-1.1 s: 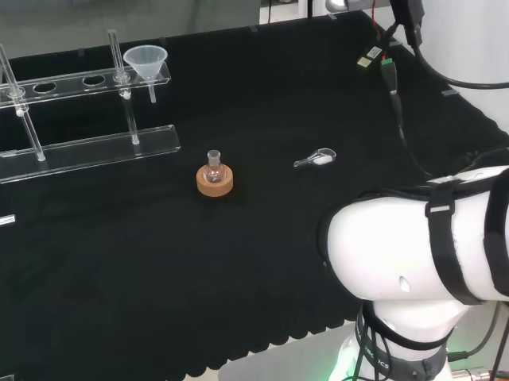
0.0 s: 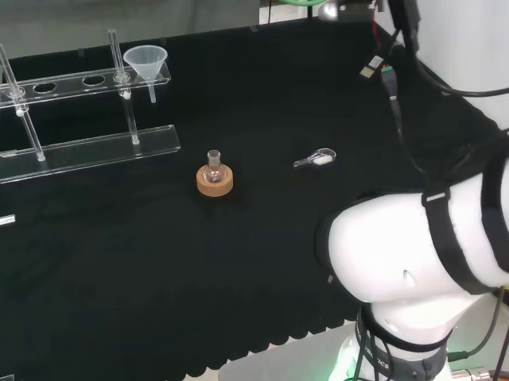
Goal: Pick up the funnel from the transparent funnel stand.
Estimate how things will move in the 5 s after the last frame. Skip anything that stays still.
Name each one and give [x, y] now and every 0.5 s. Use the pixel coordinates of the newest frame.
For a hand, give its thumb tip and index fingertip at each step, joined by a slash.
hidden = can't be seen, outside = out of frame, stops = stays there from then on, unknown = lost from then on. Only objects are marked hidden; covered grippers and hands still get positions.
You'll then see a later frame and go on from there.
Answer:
white robot hand: outside outside outside [116, 24]/[135, 4] [104, 41]/[124, 14] [101, 58]/[119, 32] [125, 61]/[138, 40] [131, 61]/[143, 42] [126, 62]/[141, 45] [120, 63]/[137, 48] [114, 64]/[134, 51]

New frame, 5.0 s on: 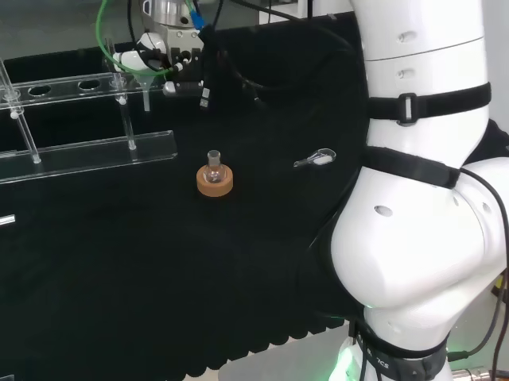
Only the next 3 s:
translucent plastic funnel: [143, 76] [147, 74] [150, 74] [148, 78] [148, 60] [158, 7] hidden
white robot hand: [114, 64]/[134, 51] [123, 66]/[138, 48] [130, 70]/[142, 48] [130, 82]/[138, 54] [128, 70]/[138, 43] [132, 13]/[151, 0] outside

